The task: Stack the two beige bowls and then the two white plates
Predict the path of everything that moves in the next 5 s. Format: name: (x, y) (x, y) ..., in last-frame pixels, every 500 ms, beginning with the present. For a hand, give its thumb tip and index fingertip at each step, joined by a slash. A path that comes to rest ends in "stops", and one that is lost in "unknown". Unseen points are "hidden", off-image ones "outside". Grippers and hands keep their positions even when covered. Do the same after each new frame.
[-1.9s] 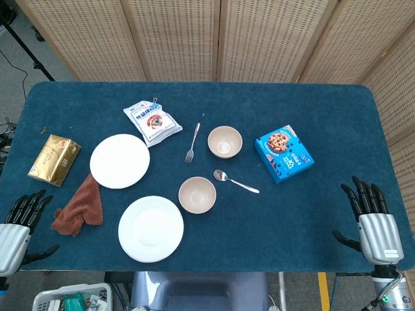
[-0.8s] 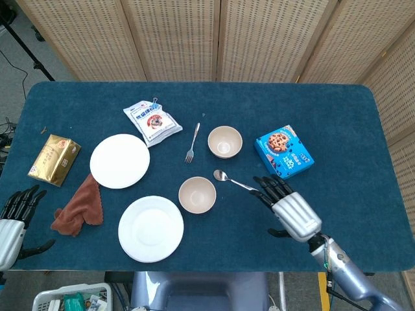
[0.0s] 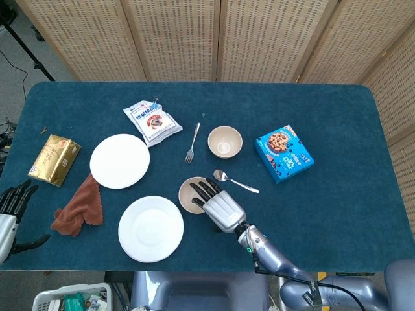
beige bowl: (197, 195) (197, 195) (193, 192) (202, 168) (217, 140) (226, 125) (223, 131) (223, 140) stops
right hand: (215, 229)/(192, 200) (205, 211)/(196, 197) (202, 207)/(196, 195) (212, 187)/(206, 173) (225, 160)/(220, 144) (231, 145)/(228, 127) (229, 150)/(225, 134) (228, 157)/(221, 138) (226, 163)/(214, 136) (223, 174)/(209, 146) (222, 180)/(208, 157)

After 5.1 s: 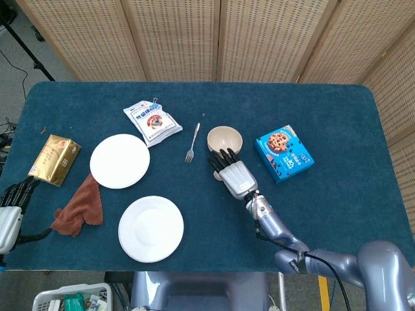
white plate: (150, 229) (150, 229) (150, 229) (150, 229) (150, 229) (150, 229) (151, 229) (152, 229) (153, 229) (154, 225) (155, 214)
left hand: (52, 229)/(41, 181) (51, 229)/(40, 181) (57, 231)/(50, 184) (75, 238)/(82, 196) (93, 255)/(108, 218) (115, 257)/(132, 224) (125, 255)/(142, 222) (128, 254)/(143, 232) (128, 254)/(139, 243) (129, 248)/(137, 239) (130, 233)/(136, 224)
right hand: (222, 181)/(207, 159) (223, 181)/(208, 159) (237, 179)/(223, 152) (281, 199)/(272, 157) (313, 221)/(317, 176) (320, 227)/(327, 180) stops

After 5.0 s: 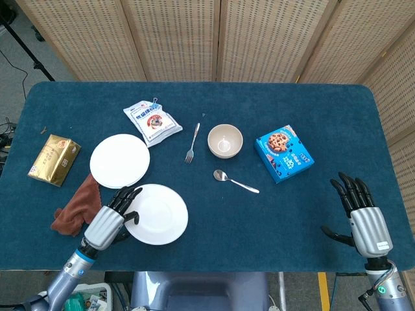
white plate: (155, 214) (153, 189) (126, 161) (110, 157) (112, 158) (116, 161) (120, 159) stops
left hand: (130, 233)/(136, 224) (129, 209)/(134, 200) (106, 183)/(108, 175) (94, 177)/(96, 169) (96, 178)/(98, 171) (98, 185)/(100, 177) (104, 183)/(108, 170) (102, 186)/(108, 152) (94, 198)/(99, 157) (89, 211)/(91, 167) (71, 224)/(67, 178)

